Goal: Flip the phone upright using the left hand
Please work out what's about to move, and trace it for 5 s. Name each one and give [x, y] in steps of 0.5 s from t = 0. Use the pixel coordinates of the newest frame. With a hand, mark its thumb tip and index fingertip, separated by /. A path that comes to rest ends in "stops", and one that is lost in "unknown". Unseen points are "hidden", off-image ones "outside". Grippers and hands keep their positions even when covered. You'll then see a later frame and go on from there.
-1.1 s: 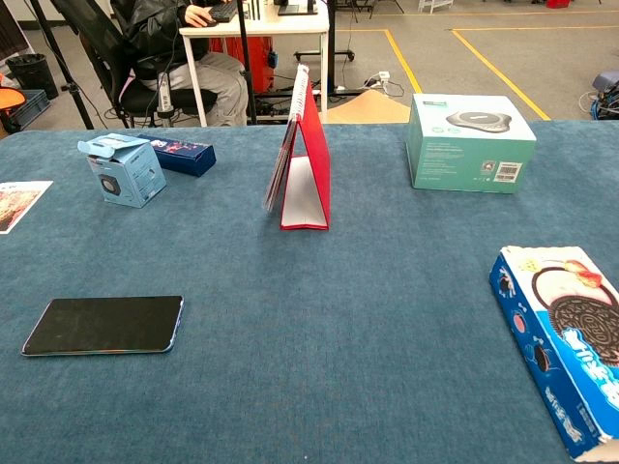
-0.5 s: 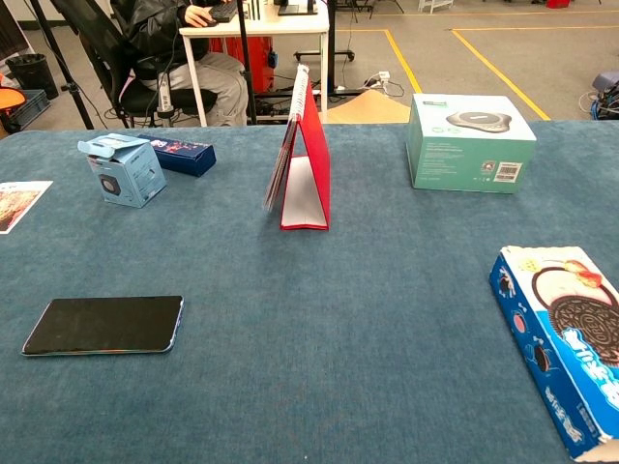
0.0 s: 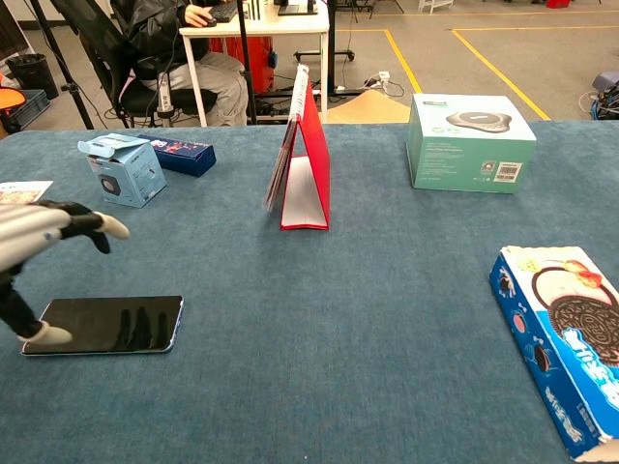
light blue smartphone: [104, 326] [104, 326] [103, 327] [103, 324] [129, 283] [151, 225] [154, 223] [155, 256] [137, 266] [143, 296] [145, 303]
left robot hand: [70, 337]/[128, 235] [125, 360]/[178, 265] [130, 366]/[176, 278] [134, 358]/[167, 288] [151, 304]/[174, 234] [152, 218]/[153, 153] [132, 188]/[124, 150] [132, 218]/[135, 183] [103, 228]/[118, 167] [53, 219]/[45, 109] outside

